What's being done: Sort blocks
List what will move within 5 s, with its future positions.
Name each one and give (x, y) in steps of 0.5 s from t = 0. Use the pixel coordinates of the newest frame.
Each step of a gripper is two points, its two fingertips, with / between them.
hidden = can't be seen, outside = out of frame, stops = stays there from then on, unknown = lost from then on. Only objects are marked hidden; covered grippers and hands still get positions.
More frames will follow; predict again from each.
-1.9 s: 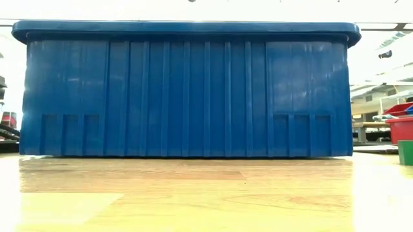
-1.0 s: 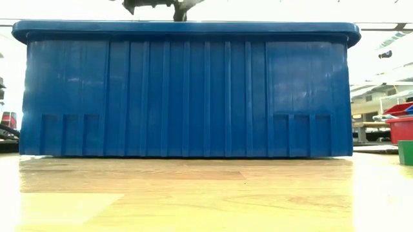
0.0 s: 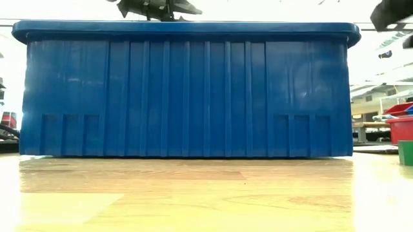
left gripper: (202, 12)/(196, 23) (203, 15)/(197, 26) (190, 64)/(181, 71) (176, 111)/(164, 115) (163, 133)/(151, 134) (167, 126)/(156, 128) (172, 118)/(161, 121) (173, 119)/(161, 121) (165, 132)/(156, 134) (184, 82)/(177, 85) (211, 18)/(205, 21)
right gripper: (403, 47)/(412, 58) outside outside outside outside outside outside (385, 71)/(378, 57) (385, 73)/(379, 57) outside outside

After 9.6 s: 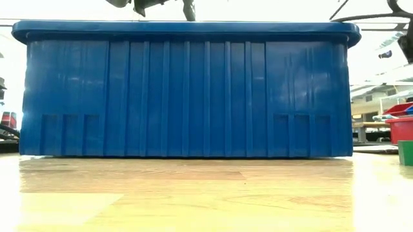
left gripper: outside outside outside (182, 39)/(168, 48) (168, 100)/(151, 104) (162, 119)/(145, 122) (154, 133)/(140, 134) (151, 133)/(143, 134) (180, 71)/(172, 75) (199, 21)/(192, 25) outside
right gripper: outside outside outside outside (294, 15)/(283, 9) (293, 15)/(283, 7) (293, 15)/(283, 8) (292, 23)/(285, 17) (288, 0)/(279, 1) outside outside

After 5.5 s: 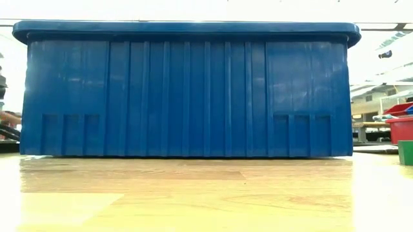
green block: hidden hidden hidden hidden hidden (412, 48) (412, 114) (412, 131) stops
left gripper: outside outside outside outside outside outside outside outside (201, 38)/(186, 42) (196, 92)/(181, 96) (185, 129)/(172, 131)

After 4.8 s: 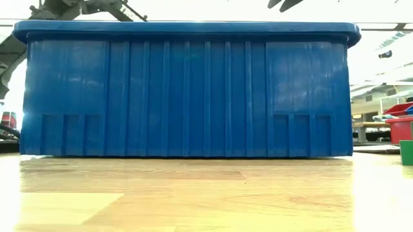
left gripper: (188, 126)/(174, 128) (181, 133)/(168, 135) (181, 126)/(170, 128) (181, 118)/(171, 121) (181, 111)/(173, 114) outside outside outside outside outside outside

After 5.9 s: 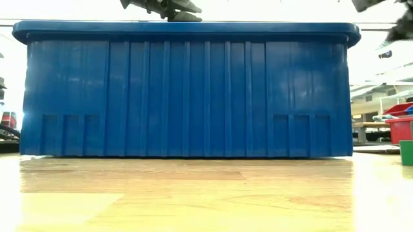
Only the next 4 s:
left gripper: (202, 11)/(202, 20) (202, 11)/(202, 20) (199, 16)/(197, 23) (176, 29)/(171, 35) (143, 46)/(134, 50) (121, 60)/(111, 62) (131, 61)/(121, 64) (153, 64)/(143, 68) (160, 82)/(151, 86)
right gripper: (386, 41)/(378, 48) outside outside outside outside (303, 65)/(295, 62) (291, 64)/(283, 62) (277, 63)/(269, 60) (271, 72)/(263, 70)

